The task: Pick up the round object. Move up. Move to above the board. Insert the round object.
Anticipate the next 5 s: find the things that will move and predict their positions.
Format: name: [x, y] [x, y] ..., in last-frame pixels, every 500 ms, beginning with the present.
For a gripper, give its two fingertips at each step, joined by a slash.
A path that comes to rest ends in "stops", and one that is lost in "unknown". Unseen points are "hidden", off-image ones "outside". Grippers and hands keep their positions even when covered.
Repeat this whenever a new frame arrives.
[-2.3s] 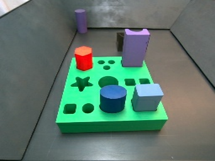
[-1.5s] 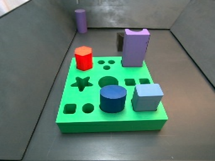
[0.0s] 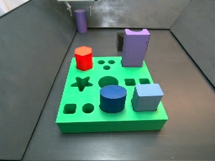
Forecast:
purple cylinder: [81, 21] [82, 20] [82, 22] [82, 20] [81, 13] [83, 4] [86, 0] hidden hidden hidden hidden
gripper: [90, 15]/[74, 15] [86, 14]/[78, 15] [86, 16]/[78, 16] [86, 14]/[78, 14] [85, 6]/[77, 6] outside outside outside outside outside outside

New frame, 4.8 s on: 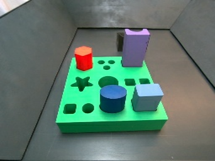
purple cylinder: hidden hidden hidden hidden [97, 0] [97, 6] [101, 24] [109, 42] [110, 50] [109, 58] [109, 65]
gripper: outside outside outside outside outside outside [111, 11]/[92, 11] [120, 32]/[102, 32] [120, 38]/[102, 38] [118, 49]/[102, 49] [117, 56]/[101, 56]

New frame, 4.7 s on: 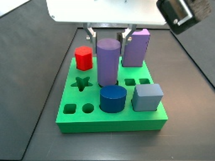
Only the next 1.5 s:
purple cylinder: [108, 62] [109, 67] [112, 74] [110, 81]
gripper: [118, 52]/[101, 52] [118, 57]/[102, 57] [121, 65]/[106, 64] [118, 73]/[104, 73]

